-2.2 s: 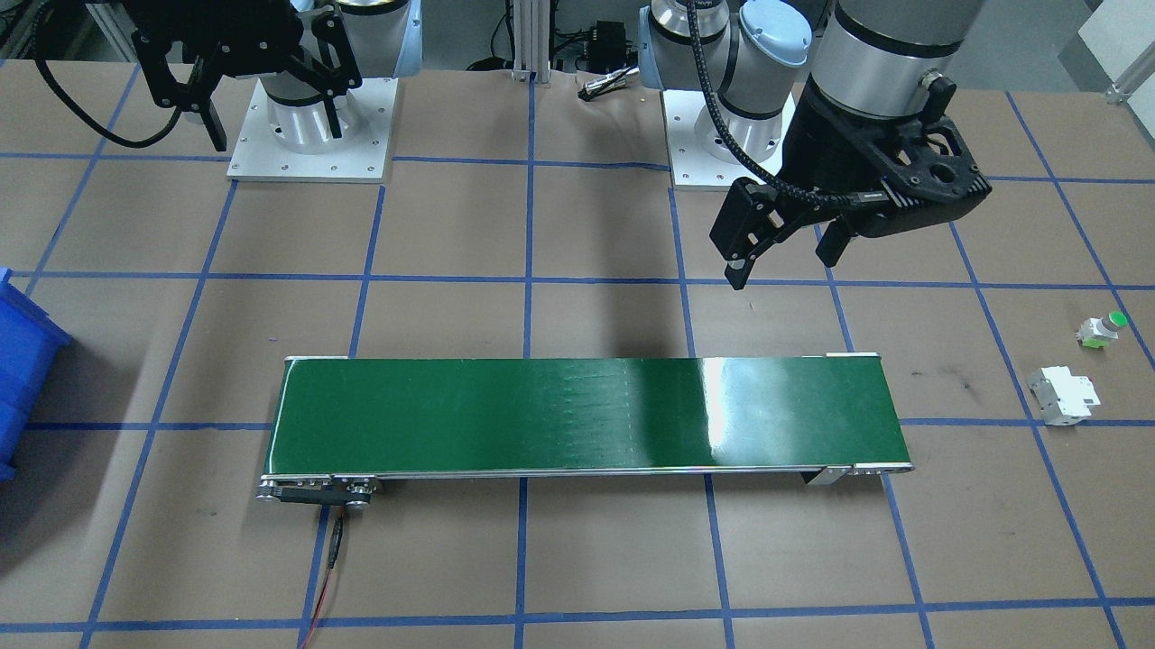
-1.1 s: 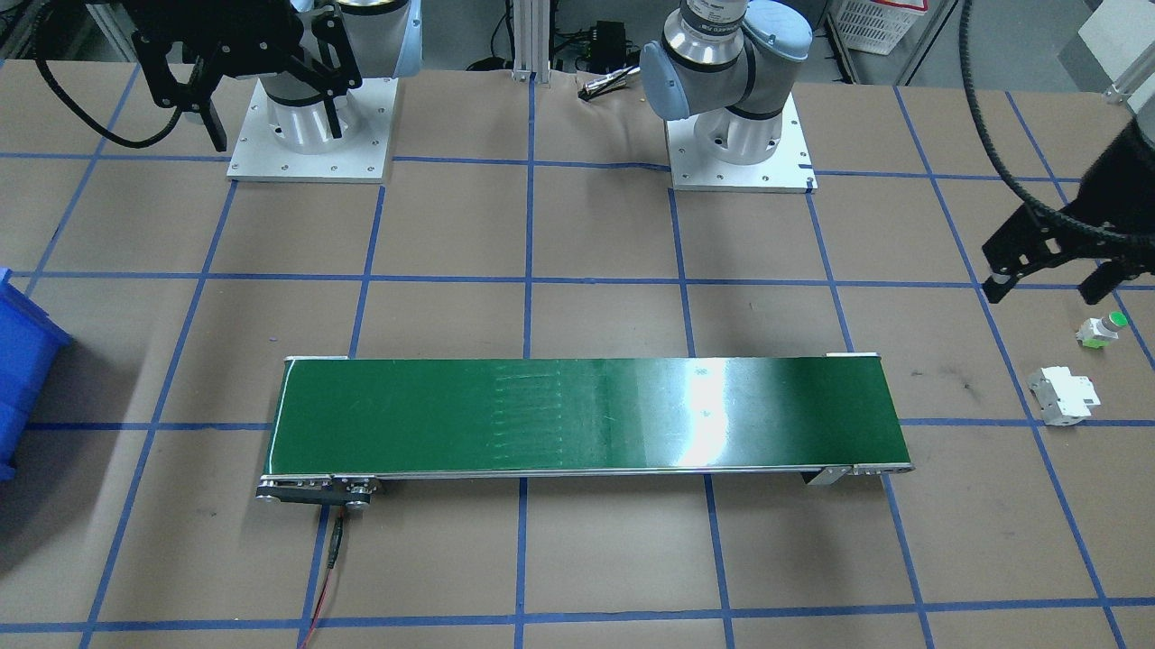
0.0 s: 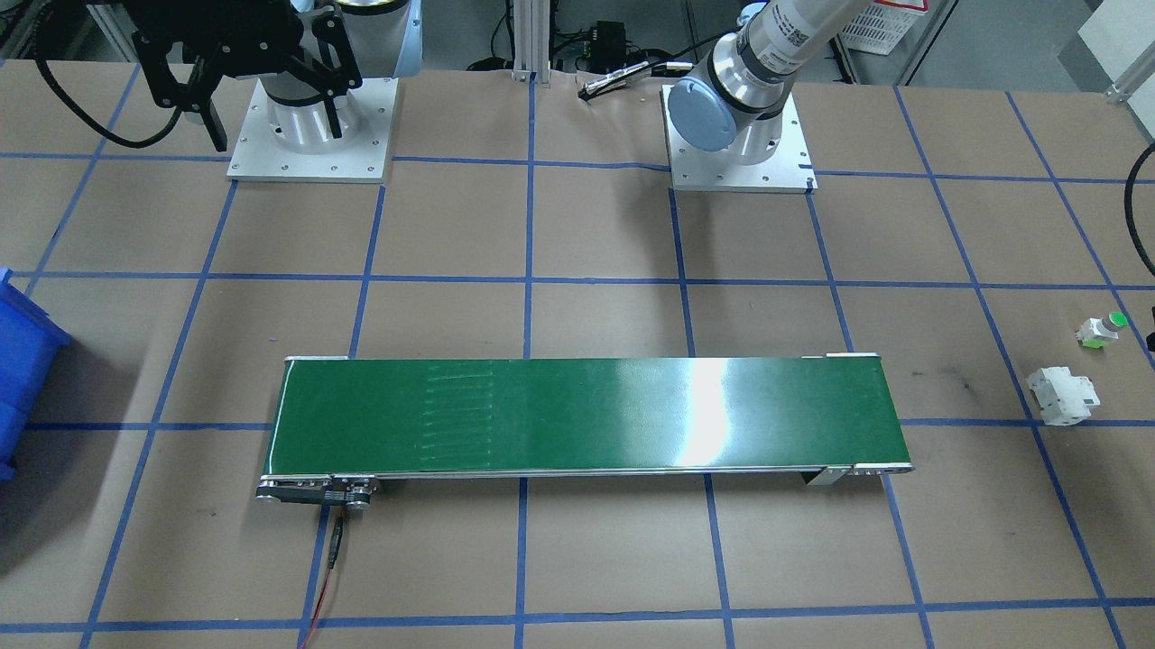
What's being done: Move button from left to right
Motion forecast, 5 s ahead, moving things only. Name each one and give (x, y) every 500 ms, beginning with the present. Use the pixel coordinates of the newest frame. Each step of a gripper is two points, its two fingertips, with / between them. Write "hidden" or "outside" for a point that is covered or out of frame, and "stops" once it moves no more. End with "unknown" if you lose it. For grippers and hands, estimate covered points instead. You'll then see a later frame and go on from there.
green-capped white push button: (1101, 330) (1101, 330) (1101, 330) (1101, 330) (1098, 333) (1089, 346) (1079, 358) (974, 386) (921, 392) (887, 392) (867, 390)
right gripper: outside (1112, 326)/(1117, 348) (1105, 328)/(1116, 347) (1092, 330)/(1113, 346) (1080, 335)/(1109, 347) (1070, 347)/(1102, 355) (1060, 358)/(1094, 364) (955, 388)/(990, 390) (902, 392)/(937, 397) (870, 389)/(904, 397) (854, 383)/(882, 401)

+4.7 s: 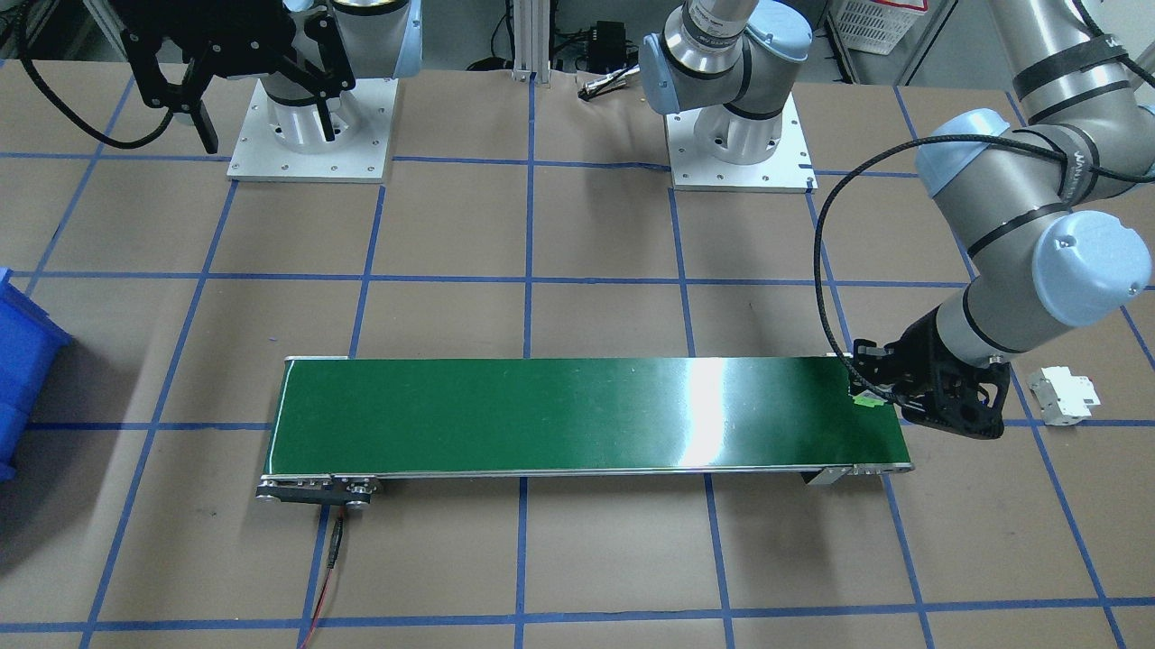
green-capped white push button: (872, 391) (863, 390) (836, 392) (803, 395) (771, 397) (738, 397) (705, 398) (672, 398) (637, 398) (602, 398) (567, 398)
left gripper: (213, 153)/(330, 141) (213, 153)/(330, 141) (213, 153)/(330, 141) (213, 153)/(330, 141) (214, 154)/(331, 141) (218, 155)/(333, 141) (251, 194)/(360, 173) (283, 240)/(386, 214) (295, 277)/(393, 254) (307, 314)/(400, 295) (330, 350)/(419, 332)
right gripper: (855, 388)/(890, 397) (853, 379)/(877, 404) (826, 380)/(851, 408) (793, 383)/(822, 412) (768, 380)/(806, 415) (764, 361)/(823, 418) (759, 360)/(834, 396) (756, 351)/(845, 363) (763, 312)/(857, 316) (770, 272)/(869, 269) (774, 245)/(877, 236)

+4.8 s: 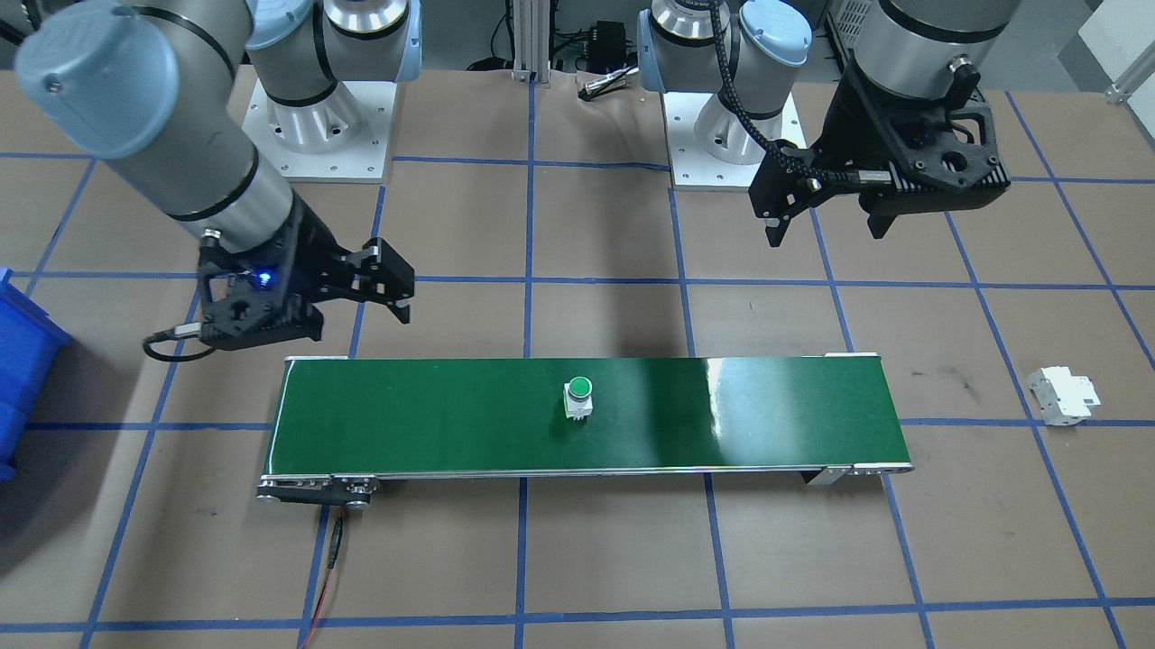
green-capped white push button: (577, 398) (543, 398) (509, 399) (473, 399) (438, 400) (416, 402) (399, 404) hidden hidden hidden hidden
left gripper: (316, 339)/(404, 323) (361, 375)/(450, 353) (395, 405)/(481, 377) (395, 416)/(473, 387) (395, 427)/(464, 396) (390, 423)/(441, 398) (384, 416)/(415, 397) outside outside outside outside

